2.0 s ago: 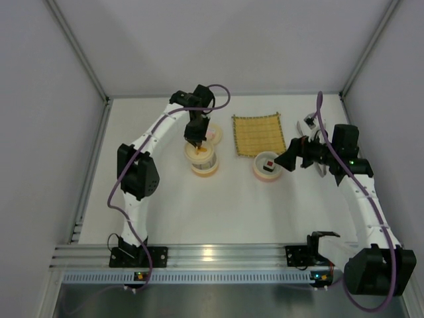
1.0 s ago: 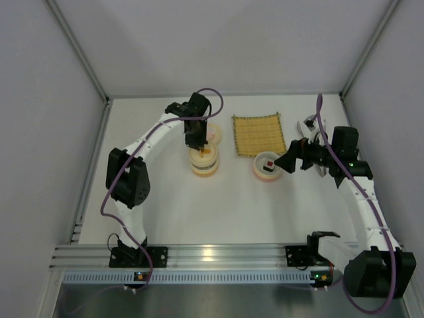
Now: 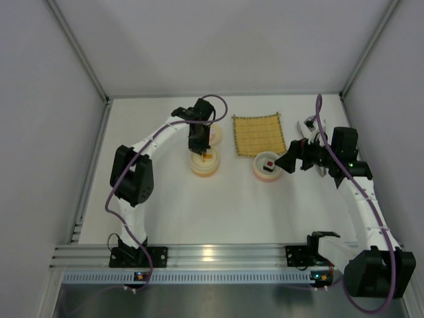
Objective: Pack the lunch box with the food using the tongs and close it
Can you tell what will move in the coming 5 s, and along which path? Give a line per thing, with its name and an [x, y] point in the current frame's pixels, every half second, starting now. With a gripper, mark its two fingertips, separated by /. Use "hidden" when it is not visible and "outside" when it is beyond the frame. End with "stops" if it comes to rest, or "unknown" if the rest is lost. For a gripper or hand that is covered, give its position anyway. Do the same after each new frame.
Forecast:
robot's left gripper: [204, 155]/[204, 155] [202, 154]/[203, 154] [203, 155]/[203, 155] [202, 156]/[203, 156] [202, 156]/[202, 157] [202, 156]/[203, 156] [204, 155]/[204, 155] [203, 156]/[204, 156] [203, 157]/[204, 157] [206, 159]/[207, 160] [207, 165]/[207, 166]

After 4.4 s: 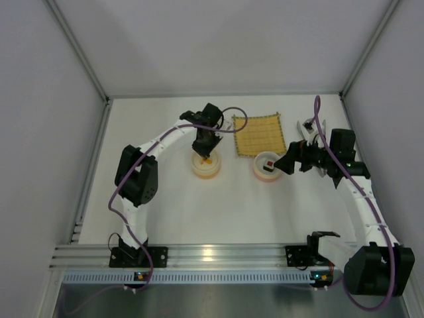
cream lid with orange handle: [206, 162] [205, 166] [204, 170] [202, 174] [198, 180] stops
round orange lunch container: [206, 166] [205, 169] [204, 173] [202, 177] [198, 183] stops
robot's left gripper: [206, 159]/[206, 159] [208, 164]/[208, 165] [203, 170]/[203, 171] [202, 168]/[202, 173] [197, 174]/[196, 182] [198, 171]/[198, 180] [198, 168]/[198, 173] [199, 162]/[200, 173] [199, 162]/[200, 171] [200, 158]/[202, 168] [197, 153]/[205, 158]

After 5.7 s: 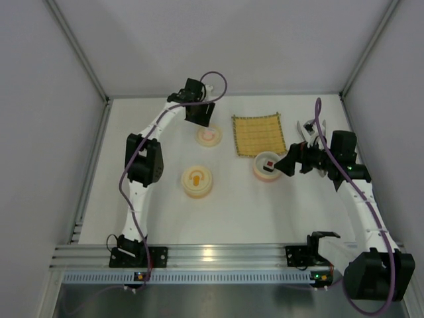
cream lid with pink handle: [209, 135] [209, 135] [208, 138] [205, 155] [214, 168] [221, 172] stops
robot's left gripper: [196, 122]/[208, 126] [199, 119]/[206, 123] [199, 126]/[202, 128] [196, 151]/[196, 152] [203, 161]/[203, 161] [206, 156]/[211, 158] [212, 149]/[216, 153] [212, 157]/[216, 160] [215, 161]/[216, 162] stops
robot's right gripper: [275, 164]/[291, 158] [275, 165]/[291, 158] [275, 165]/[291, 158] [275, 165]/[291, 158] [275, 165]/[290, 158] [274, 167]/[287, 158] [251, 175]/[258, 162] [230, 178]/[235, 166] [222, 177]/[226, 164] [221, 179]/[224, 166] [221, 178]/[223, 169]

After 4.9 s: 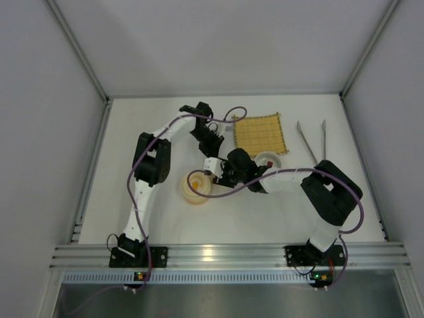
cream lid with pink handle: [221, 174] [223, 174] [225, 181] [225, 181] [225, 181] [225, 181] [225, 181] [225, 181] [225, 180] [228, 166] [249, 155]
robot's left gripper: [216, 163]/[217, 164] [217, 162]/[217, 163] [219, 169]/[220, 170] [219, 169]/[220, 170] [216, 160]/[222, 166] [193, 133]/[202, 137] [184, 142]/[193, 142] [181, 143]/[189, 141] [178, 141]/[186, 140] [172, 140]/[183, 140] [165, 144]/[179, 144]
robot's right gripper: [221, 179]/[223, 169] [223, 175]/[225, 167] [222, 160]/[225, 153] [218, 168]/[223, 154] [227, 181]/[230, 165] [226, 178]/[226, 159] [223, 177]/[224, 163] [224, 180]/[224, 168] [224, 178]/[224, 174] [226, 167]/[226, 166] [259, 152]/[259, 151]

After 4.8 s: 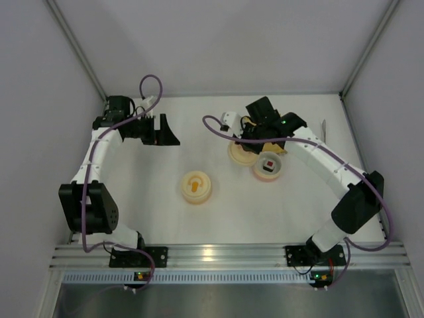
cream lid with pink handle: [243, 151] [260, 161] [268, 164] [268, 160] [269, 159] [268, 160] stops
robot's right gripper: [245, 149]/[245, 148] [270, 160]/[270, 160] [268, 162]/[268, 162] [269, 159]/[269, 158] [270, 157]/[270, 156] [270, 158]/[270, 157] stops

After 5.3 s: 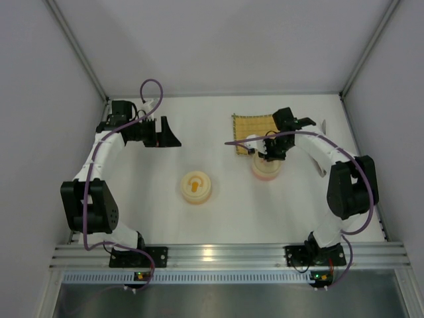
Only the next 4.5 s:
cream lid with pink handle: [266, 162] [266, 163] [264, 174] [254, 189] [248, 192] [247, 190] [247, 186] [244, 185] stops
round pink lunch container: [266, 166] [265, 167] [263, 177] [253, 192] [248, 196] [247, 193] [247, 190] [244, 189] stops
robot's right gripper: [268, 160]/[268, 160] [267, 163]/[267, 162] [263, 175]/[263, 175] [254, 185]/[255, 185] [246, 190]/[247, 190] [239, 191]/[246, 186] [239, 193]/[248, 183] [234, 198]/[244, 183] [232, 199]/[241, 183] [239, 186]/[245, 179]

